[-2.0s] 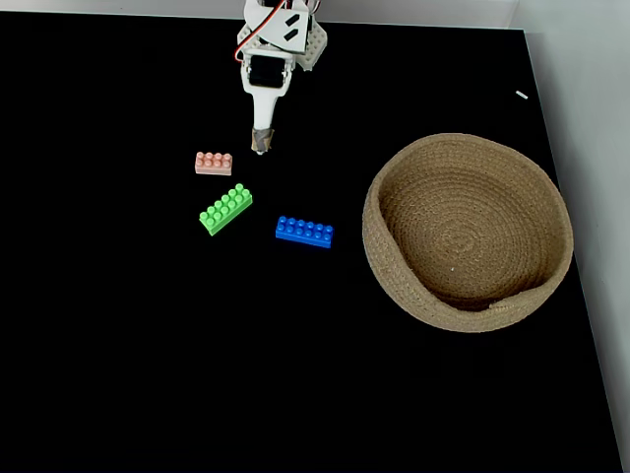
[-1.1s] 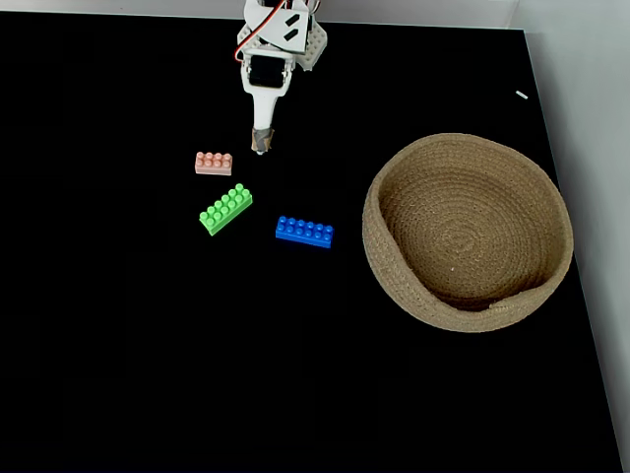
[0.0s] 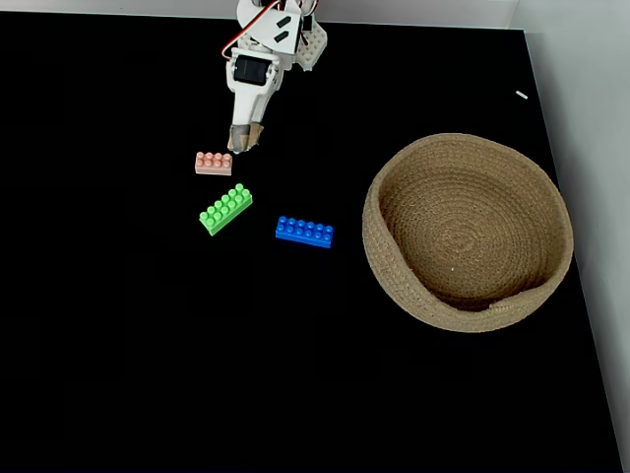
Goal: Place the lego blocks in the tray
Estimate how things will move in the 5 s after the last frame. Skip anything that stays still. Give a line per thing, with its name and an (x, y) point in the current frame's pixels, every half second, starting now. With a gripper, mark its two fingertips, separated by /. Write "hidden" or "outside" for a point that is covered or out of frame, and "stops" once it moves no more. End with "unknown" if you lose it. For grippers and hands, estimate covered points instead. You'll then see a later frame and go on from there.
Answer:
pink lego block: (214, 164) (214, 164) (214, 164) (214, 164) (214, 164) (217, 151) (248, 158) (334, 217) (421, 276) (432, 284) (432, 284)
white robot gripper: (236, 152)/(251, 146) (230, 175)/(250, 148) (207, 171)/(240, 140) (205, 179)/(233, 144) (207, 188)/(227, 149) (221, 165)/(231, 147) (251, 160)/(260, 143) (326, 181)/(333, 163) (401, 201)/(406, 184) (299, 221)/(327, 182) (274, 239)/(300, 194)

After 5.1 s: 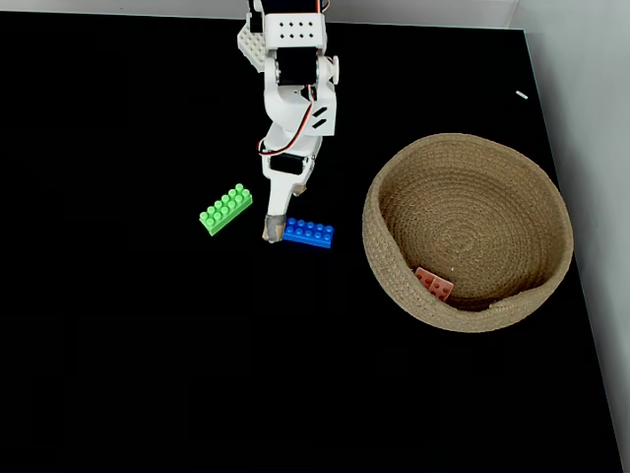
blue lego block: (304, 232) (304, 232) (308, 206) (343, 206) (386, 215) (416, 219) (438, 221) stops
green lego block: (225, 209) (225, 209) (225, 209) (225, 209) (225, 209) (225, 209) (225, 209) (225, 209) (220, 207) (214, 204) (251, 183)
white robot gripper: (271, 241)/(296, 195) (264, 261)/(290, 212) (286, 220)/(296, 196) (341, 201)/(342, 183) (403, 191)/(397, 173) (367, 194)/(354, 169) (267, 206)/(246, 169) (253, 220)/(228, 181) (248, 218)/(227, 187) (239, 212)/(226, 189) (276, 192)/(266, 173)

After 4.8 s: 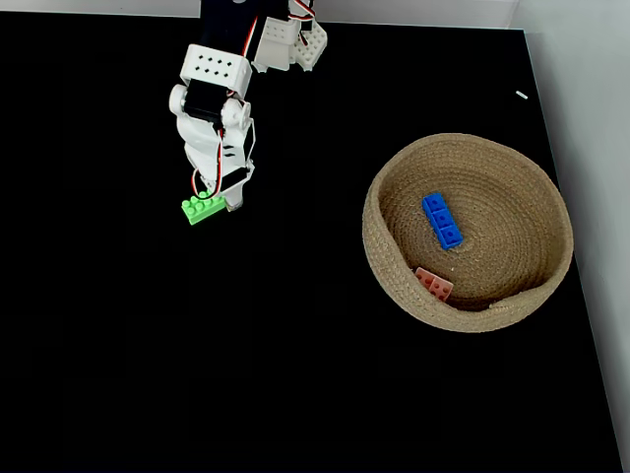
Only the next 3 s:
green lego block: (210, 202) (312, 155) (411, 173) (416, 184) stops
white robot gripper: (234, 209)/(225, 191) (338, 167)/(327, 147) (441, 179)/(425, 156) (359, 172)/(352, 161) (315, 165)/(312, 160) (296, 160)/(293, 155) (277, 154)/(274, 151)

